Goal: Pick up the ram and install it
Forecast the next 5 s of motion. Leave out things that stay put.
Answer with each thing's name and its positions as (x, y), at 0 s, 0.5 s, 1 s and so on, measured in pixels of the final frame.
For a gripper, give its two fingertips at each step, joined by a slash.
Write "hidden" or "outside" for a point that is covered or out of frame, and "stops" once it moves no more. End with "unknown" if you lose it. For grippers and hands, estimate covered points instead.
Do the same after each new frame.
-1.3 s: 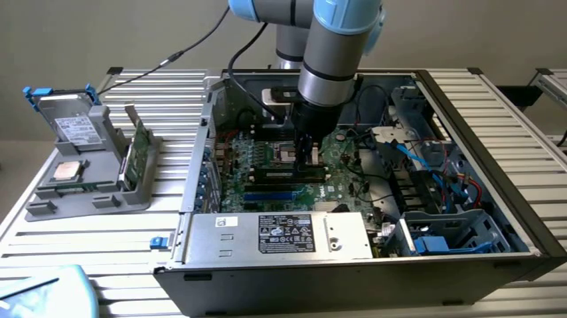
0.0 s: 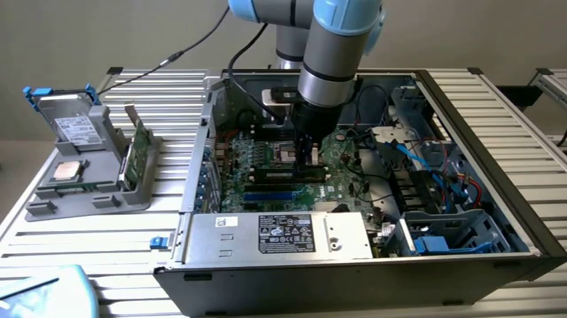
black robot gripper: (298, 176)/(298, 172) (296, 175)/(296, 168) (295, 174)/(295, 164) (294, 173)/(294, 161) (293, 172)/(293, 159) (293, 171)/(293, 158) (293, 169)/(293, 162) stops

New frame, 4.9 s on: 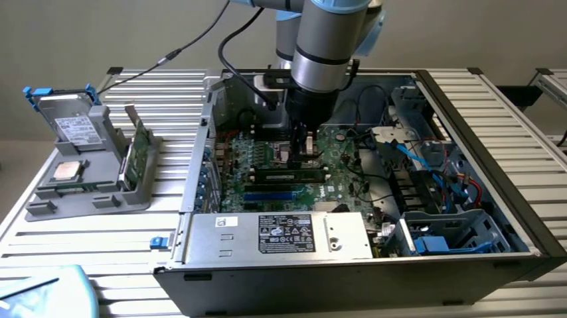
black robot gripper: (293, 167)/(293, 164) (298, 168)/(298, 165) (302, 169)/(302, 166) (307, 169)/(307, 167) (307, 170)/(307, 167) (307, 171)/(307, 168) (307, 171)/(307, 169) (307, 171)/(307, 169) (302, 170)/(302, 167) (296, 169)/(296, 166) (292, 169)/(292, 166)

